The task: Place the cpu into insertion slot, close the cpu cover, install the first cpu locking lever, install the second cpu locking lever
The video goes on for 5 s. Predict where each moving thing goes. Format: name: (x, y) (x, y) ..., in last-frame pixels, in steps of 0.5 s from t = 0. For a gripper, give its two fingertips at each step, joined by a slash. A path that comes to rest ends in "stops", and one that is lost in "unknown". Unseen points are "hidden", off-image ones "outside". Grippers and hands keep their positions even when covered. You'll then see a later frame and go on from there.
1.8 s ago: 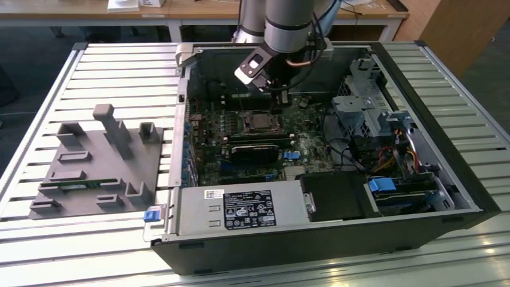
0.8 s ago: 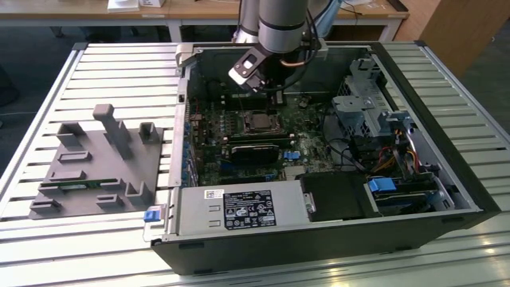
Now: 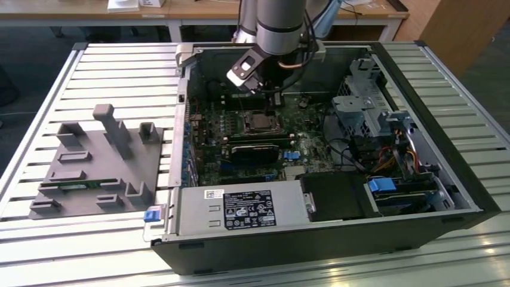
gripper: (269, 119)/(269, 119) (267, 120)/(267, 119) (264, 120)/(264, 120) (260, 121)/(260, 121) (256, 122)/(256, 122) stops

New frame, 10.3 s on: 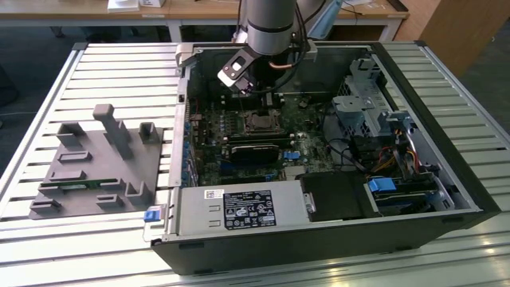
gripper: (262, 119)/(262, 119) (262, 117)/(262, 117) (263, 110)/(263, 110) (264, 105)/(264, 105) stops

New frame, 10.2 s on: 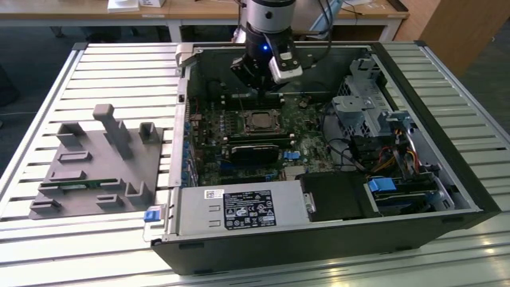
gripper: (260, 106)/(260, 106) (262, 106)/(262, 106) (263, 106)/(263, 106) (263, 106)/(262, 106) (262, 106)/(262, 106) (259, 106)/(259, 106) (258, 106)/(258, 106) (253, 106)/(252, 106) (250, 106)/(250, 106) (246, 107)/(246, 107) (242, 107)/(242, 107)

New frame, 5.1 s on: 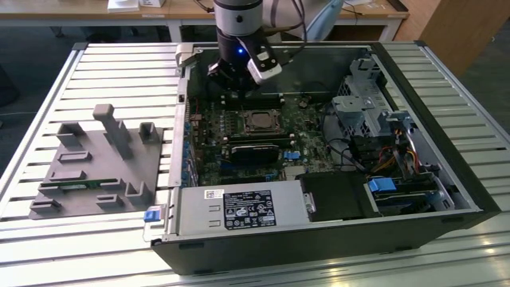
gripper: (242, 107)/(241, 107) (238, 107)/(238, 107) (234, 107)/(234, 107) (233, 105)/(233, 105) (233, 103)/(233, 103) (233, 101)/(232, 101) (233, 101)/(233, 101) (233, 101)/(233, 101) (235, 101)/(235, 101) (240, 101)/(240, 101) (247, 101)/(247, 101)

